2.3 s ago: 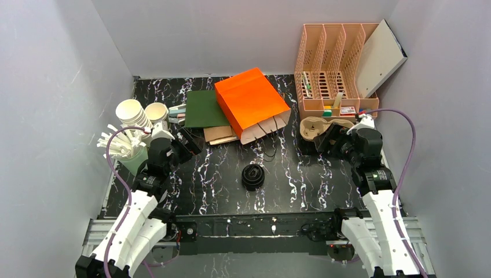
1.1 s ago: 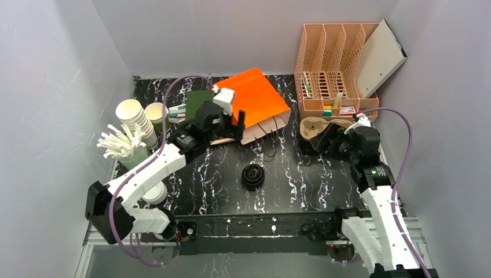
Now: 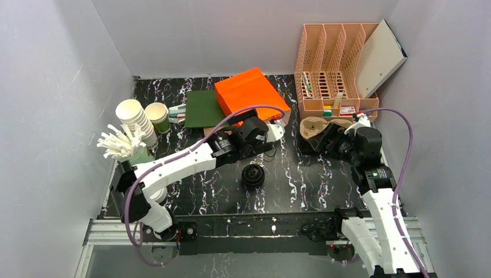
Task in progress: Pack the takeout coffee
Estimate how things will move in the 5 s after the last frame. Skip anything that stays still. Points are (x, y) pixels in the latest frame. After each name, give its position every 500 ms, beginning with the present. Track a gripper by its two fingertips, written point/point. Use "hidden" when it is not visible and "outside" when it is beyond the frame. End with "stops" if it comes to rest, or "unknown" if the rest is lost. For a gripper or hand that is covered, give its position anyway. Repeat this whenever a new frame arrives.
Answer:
orange paper bag: (252, 104) (252, 104) (252, 104) (257, 110) (247, 105) (221, 116) (196, 146) (176, 173) (174, 176) (176, 173) (176, 171)
left gripper: (255, 112)/(270, 142) (261, 123)/(273, 139) (260, 122)/(270, 132) (259, 117)/(265, 125) (224, 121)/(229, 127) (202, 110)/(206, 116) (194, 115)/(198, 121) (188, 118)/(191, 125) (181, 108)/(183, 129) (170, 99)/(172, 135) (158, 101)/(164, 137)
right gripper: (309, 141)/(319, 154) (309, 141)/(319, 153) (309, 140)/(319, 152) (306, 142)/(317, 153) (282, 158)/(293, 164) (260, 157)/(265, 183) (258, 158)/(261, 183) (258, 159)/(260, 181) (252, 161)/(256, 182) (242, 163)/(249, 185) (245, 160)/(252, 181)

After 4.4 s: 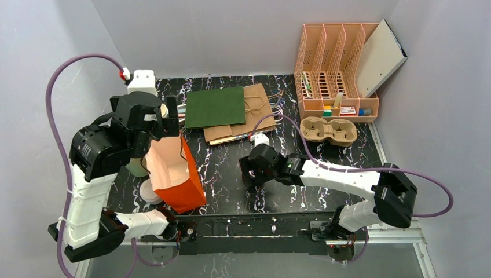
orange paper bag: (176, 174) (176, 171) (176, 169) (176, 169) (176, 169) (176, 169) (199, 163) (224, 157) (236, 155) stops
stack of black lids: (254, 174) (257, 171) (259, 167) (263, 143) hidden hidden hidden hidden hidden hidden hidden
left gripper: (171, 98)/(173, 134) (159, 101)/(165, 137) (147, 104)/(156, 139) (148, 104)/(156, 140) (146, 106)/(155, 142) (143, 108)/(154, 144) (157, 108)/(166, 145) (171, 109)/(179, 145) (184, 114)/(192, 149) (196, 124)/(204, 157) (186, 124)/(197, 155)
right gripper: (242, 163)/(249, 185) (245, 161)/(251, 182) (248, 158)/(254, 178) (250, 133)/(253, 152) (217, 130)/(221, 155) (183, 149)/(192, 177) (199, 142)/(208, 166) (218, 134)/(224, 155) (233, 132)/(238, 151) (245, 136)/(248, 153) (245, 137)/(249, 153)

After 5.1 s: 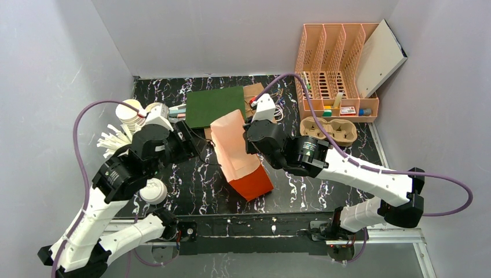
orange paper bag: (240, 156) (236, 157) (226, 155) (219, 153) (224, 150) stops
left gripper: (185, 124)/(196, 154) (202, 132)/(202, 138) (204, 132)/(203, 138) (204, 132)/(203, 138) (200, 132)/(200, 138) (202, 126)/(201, 132) (210, 115)/(206, 124) (219, 125)/(212, 134) (216, 138)/(210, 145) (209, 141)/(206, 148) (210, 143)/(206, 149)
right gripper: (245, 137)/(249, 153) (241, 137)/(244, 154) (238, 140)/(242, 154) (237, 143)/(242, 155) (241, 142)/(245, 153) (243, 141)/(247, 152) (242, 141)/(246, 151) (241, 139)/(245, 150) stops

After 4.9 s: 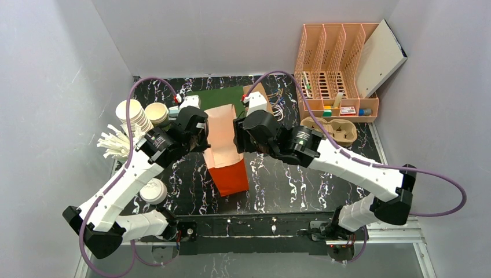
orange paper bag: (226, 151) (224, 148) (221, 147) (219, 146) (225, 150) (228, 153) (231, 154) (233, 154) (239, 155) (238, 158) (235, 160)
brown pulp cup carrier: (328, 130) hidden (328, 130) (328, 130) (328, 130) (328, 130) (324, 121) (320, 112) (302, 95) (274, 99) (253, 107)
left gripper: (210, 144)/(206, 149) (210, 140)/(207, 145) (206, 142)/(203, 147) (206, 143)/(203, 147) (212, 143)/(209, 147) (214, 144)/(211, 148) (216, 143)/(213, 147) (219, 142)/(215, 146) (225, 140)/(221, 144) stops
right gripper: (235, 139)/(239, 153) (261, 120)/(262, 138) (304, 112)/(316, 117) (315, 115)/(327, 120) (314, 124)/(326, 129) (319, 125)/(327, 130) (318, 118)/(325, 122) (318, 110)/(324, 114) (303, 93)/(309, 99) (274, 96)/(280, 101) (252, 103)/(256, 107)

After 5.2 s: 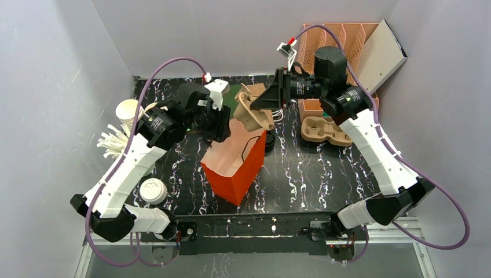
brown pulp cup carrier: (252, 108) (250, 110) (239, 121) (239, 127) (237, 132) (233, 138) (238, 127) (234, 129) (232, 136) (228, 146) (232, 151)
left gripper: (229, 135)/(220, 142) (216, 129)/(206, 140) (214, 138)/(205, 147) (209, 141)/(204, 146) stops
right gripper: (251, 105)/(255, 109) (249, 106)/(253, 110) (240, 117)/(244, 120) (240, 123)/(245, 126) (237, 129)/(242, 132) (232, 135)/(237, 137) (239, 123)/(244, 127) (236, 126)/(241, 129) (233, 134)/(239, 137) (231, 142)/(237, 144) (239, 150)/(245, 151)

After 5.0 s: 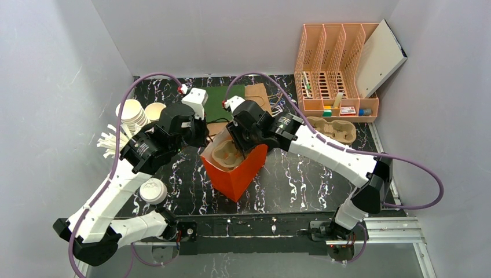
left gripper: (209, 141)/(205, 147) (214, 138)/(208, 144) (219, 137)/(213, 143) (216, 134)/(213, 139) (216, 132)/(213, 137) (219, 131)/(215, 136) (218, 132)/(214, 136) (215, 133)/(212, 138) (215, 134)/(211, 139) stops
right gripper: (239, 151)/(245, 152) (239, 151)/(245, 152) (239, 151)/(245, 152) (239, 151)/(245, 153) (239, 154)/(245, 155) (237, 153)/(243, 154) (234, 153)/(241, 152) (231, 155)/(244, 149) (232, 145)/(246, 137) (235, 131)/(250, 125) (249, 128)/(263, 127)

